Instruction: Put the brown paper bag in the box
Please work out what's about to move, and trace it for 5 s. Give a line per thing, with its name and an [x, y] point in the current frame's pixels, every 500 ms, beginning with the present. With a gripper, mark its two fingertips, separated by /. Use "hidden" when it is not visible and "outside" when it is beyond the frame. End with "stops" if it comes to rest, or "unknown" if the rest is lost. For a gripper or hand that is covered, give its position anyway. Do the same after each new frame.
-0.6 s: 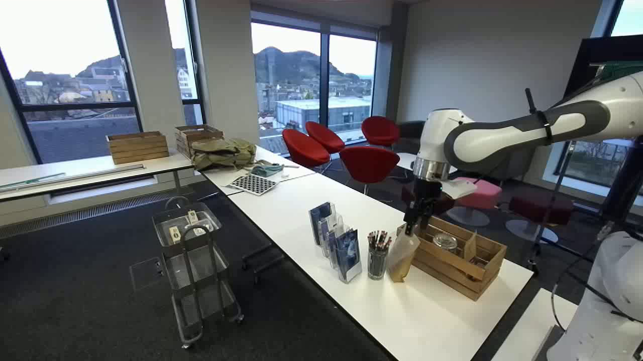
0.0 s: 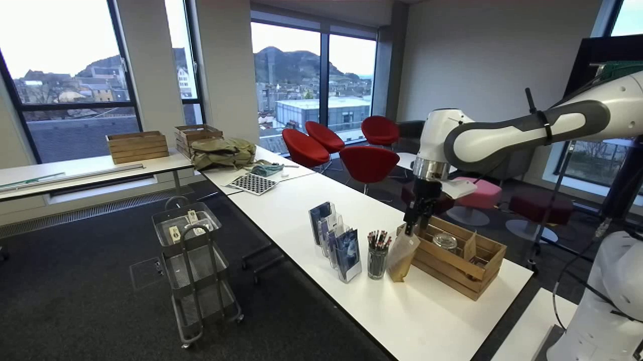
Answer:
brown paper bag: [402, 254] [402, 254] [402, 254] [402, 254] [402, 254] [402, 254] [402, 254] [402, 254] [401, 253] [401, 253] [403, 236]
gripper: [422, 228]/[408, 235] [418, 216]/[399, 217] [420, 211]/[399, 208] [424, 220]/[402, 217] [419, 223]/[399, 217] [421, 227]/[402, 222] [423, 234]/[403, 230] [421, 237]/[404, 234] [414, 238]/[409, 237] [412, 237]/[412, 237] [415, 226]/[415, 226]

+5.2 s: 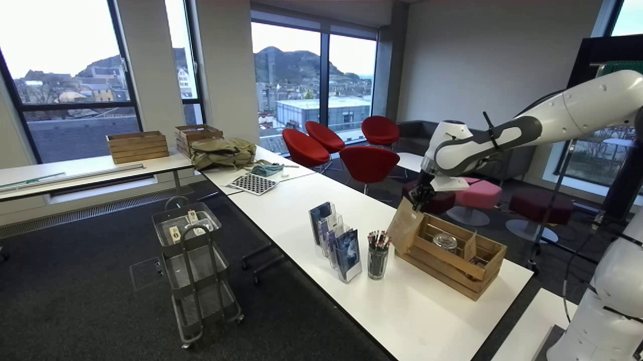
brown paper bag: [404, 227] [410, 219] [415, 212] [421, 202] [424, 193] [425, 204] [424, 213] [424, 223] [421, 236] stops
gripper: [415, 211]/[415, 211] [417, 183]/[417, 183] [417, 182]/[417, 182] [425, 179]/[425, 179] [428, 172]/[428, 172] [428, 182]/[428, 182] [428, 192]/[428, 192] [426, 203]/[426, 203] [422, 218]/[422, 218] [424, 223]/[416, 217] [433, 209]/[413, 201]

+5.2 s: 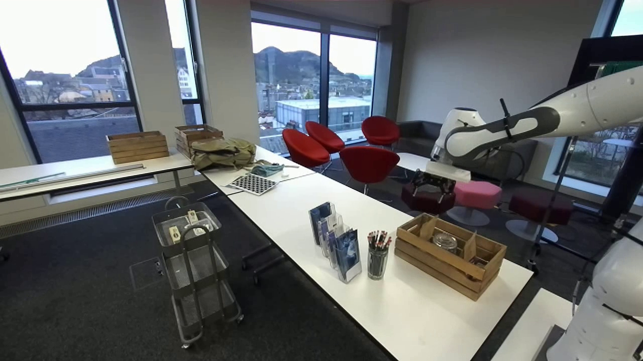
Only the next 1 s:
gripper: [437, 201]/[414, 195] [443, 208]/[420, 208] [444, 219]/[425, 223]

